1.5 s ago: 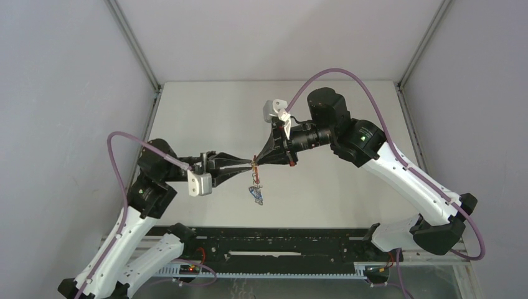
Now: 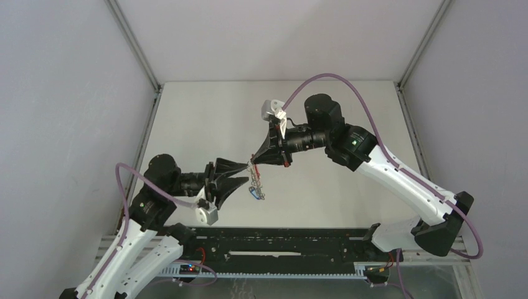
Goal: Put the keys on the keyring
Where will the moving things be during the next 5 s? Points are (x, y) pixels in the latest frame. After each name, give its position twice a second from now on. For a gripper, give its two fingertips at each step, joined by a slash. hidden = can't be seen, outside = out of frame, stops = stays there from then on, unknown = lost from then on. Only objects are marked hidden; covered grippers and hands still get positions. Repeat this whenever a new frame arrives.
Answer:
robot's left gripper: (249, 167)/(250, 178) (251, 156)/(252, 173) (254, 157)/(254, 166) (254, 155)/(254, 163) (254, 159)/(254, 164) (253, 160)/(253, 160) (251, 160)/(251, 160) (251, 163)/(251, 163) (250, 163)/(250, 163) (249, 155)/(249, 169) (246, 146)/(247, 160)
robot's right gripper: (252, 160)/(252, 160) (257, 157)/(257, 157) (256, 156)/(256, 156) (255, 156)/(255, 156) (254, 157)/(254, 157) (254, 159)/(254, 158) (257, 154)/(257, 138) (252, 164)/(251, 158) (250, 162)/(250, 160) (254, 152)/(254, 152) (258, 153)/(258, 153)

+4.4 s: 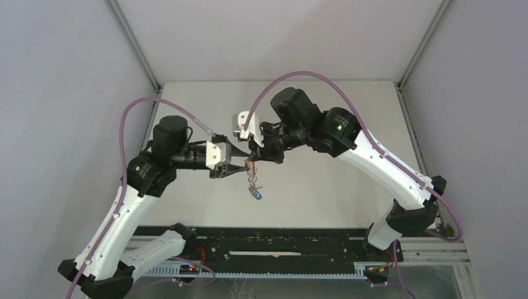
metal keyring holder with red handle: (252, 173) (267, 167) (259, 172) (252, 175) (262, 168) (260, 171) (251, 178) (256, 173) (258, 172) (253, 177) (251, 177)
robot's left gripper: (250, 156)/(250, 168) (246, 149)/(247, 162) (246, 148)/(247, 159) (246, 149)/(247, 161) (247, 150)/(247, 161) (248, 153)/(248, 160) (249, 156)/(249, 158) (249, 159)/(249, 161) (248, 159)/(248, 159) (245, 165)/(245, 165) (246, 167)/(246, 168)
robot's right gripper: (251, 157)/(251, 157) (260, 152)/(260, 152) (255, 152)/(255, 152) (255, 156)/(255, 156) (257, 153)/(257, 153) (256, 156)/(256, 156) (255, 158)/(255, 158) (254, 157)/(254, 157) (253, 158)/(253, 158) (250, 160)/(250, 160) (249, 160)/(249, 160)

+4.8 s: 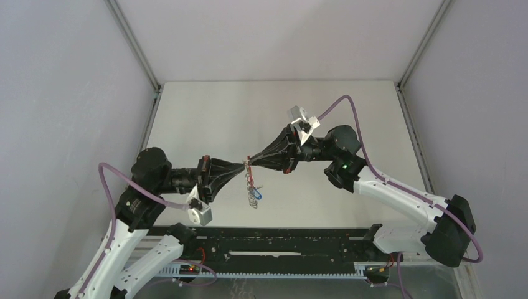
metal keyring holder with red handle: (250, 181) (254, 173) (264, 176) (262, 177) (258, 173) (255, 171) (254, 176) (252, 178) (251, 176) (254, 173) (264, 163)
key with yellow tag: (248, 168) (251, 168) (258, 172) (259, 172) hidden hidden hidden (252, 171) hidden hidden (259, 160)
robot's left gripper: (246, 167)/(246, 167) (247, 161)/(248, 175) (252, 155)/(252, 171) (255, 163)/(254, 172) (254, 166)/(254, 166) (251, 162)/(251, 162) (250, 166)/(250, 166) (250, 166)/(250, 166) (250, 165)/(250, 165) (250, 158)/(250, 169) (245, 151)/(246, 167)
robot's right gripper: (249, 160)/(249, 160) (250, 157)/(250, 157) (260, 161)/(260, 161) (256, 163)/(256, 163) (253, 165)/(253, 165) (258, 155)/(257, 143) (255, 169)/(254, 160) (253, 165)/(252, 160) (251, 164)/(250, 161) (251, 160)/(251, 160) (262, 149)/(262, 149)

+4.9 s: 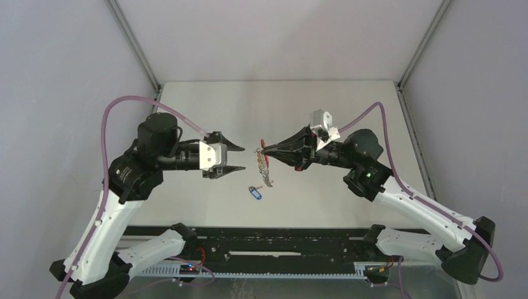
metal keyring holder with red handle: (264, 163) (261, 163) (257, 172) (252, 180) (252, 179) (256, 174) (258, 168) (261, 171) (264, 161) (262, 155) (254, 169)
key with yellow tag: (260, 160) (256, 158) (253, 159) (252, 166) (250, 166) (250, 167) (253, 162) hidden hidden hidden (263, 192)
robot's left gripper: (245, 151)/(246, 167) (247, 147)/(247, 160) (247, 150)/(247, 160) (249, 154)/(250, 163) (248, 162)/(248, 162) (248, 166)/(248, 166) (254, 166)/(254, 167) (247, 154)/(249, 168) (254, 159)/(258, 190) (262, 158)/(264, 167) (253, 165)/(253, 171)
robot's right gripper: (262, 149)/(262, 149) (259, 149)/(259, 149) (258, 152)/(258, 152) (255, 159)/(255, 159) (255, 159)/(255, 159) (255, 158)/(255, 158) (254, 153)/(254, 153) (258, 150)/(258, 150) (263, 139)/(263, 139) (260, 139)/(260, 139) (260, 150)/(263, 141)

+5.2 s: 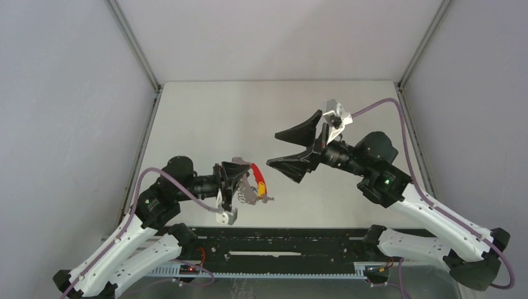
metal keyring holder with red handle: (249, 180) (253, 182) (253, 178) (267, 170) (280, 168) (275, 173) (270, 174) stops
key with yellow tag: (263, 192) (266, 211) (261, 216) (272, 196) (281, 189) (282, 188) (272, 193) (273, 193) (271, 193) (275, 193) (263, 194)
robot's left gripper: (251, 168)/(250, 173) (257, 170)/(257, 171) (258, 167)/(258, 167) (256, 161)/(254, 165) (242, 143)/(244, 168) (255, 143)/(258, 171) (260, 161)/(259, 180) (259, 161)/(259, 173) (259, 172)/(259, 173) (258, 175)/(258, 176) (260, 170)/(260, 170)
robot's right gripper: (268, 158)/(275, 134) (266, 162)/(275, 153) (260, 171)/(261, 169) (265, 168)/(265, 168) (283, 165)/(283, 165) (278, 173)/(278, 173) (275, 173)/(275, 173) (274, 176)/(274, 176) (273, 176)/(273, 176) (271, 178)/(271, 178) (269, 175)/(269, 175)

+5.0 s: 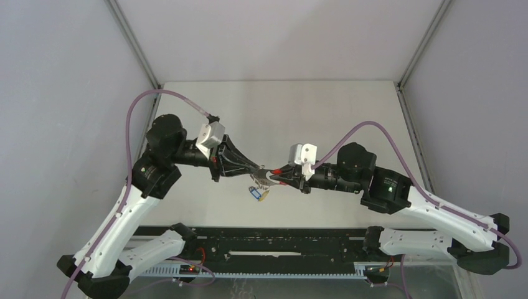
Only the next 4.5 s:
metal keyring holder with red handle: (267, 177) (266, 181) (265, 186) (264, 188) (265, 191) (264, 185) (264, 168) (263, 172) (261, 165) (260, 160)
key with yellow tag: (263, 194) (262, 198) (261, 201) (261, 213) (263, 214) (261, 214) (261, 178) (268, 191) (269, 178) (276, 171)
robot's left gripper: (260, 170)/(260, 170) (260, 170)/(260, 170) (259, 174)/(259, 174) (258, 176)/(258, 176) (258, 179)/(258, 180) (254, 161)/(251, 187) (245, 150)/(249, 177) (254, 154)/(260, 179) (260, 156)/(267, 176) (256, 159)/(257, 161)
robot's right gripper: (269, 175)/(269, 175) (267, 177)/(268, 169) (265, 170)/(266, 160) (260, 173)/(259, 169) (259, 174)/(259, 174) (263, 169)/(263, 169) (262, 153)/(262, 153) stops

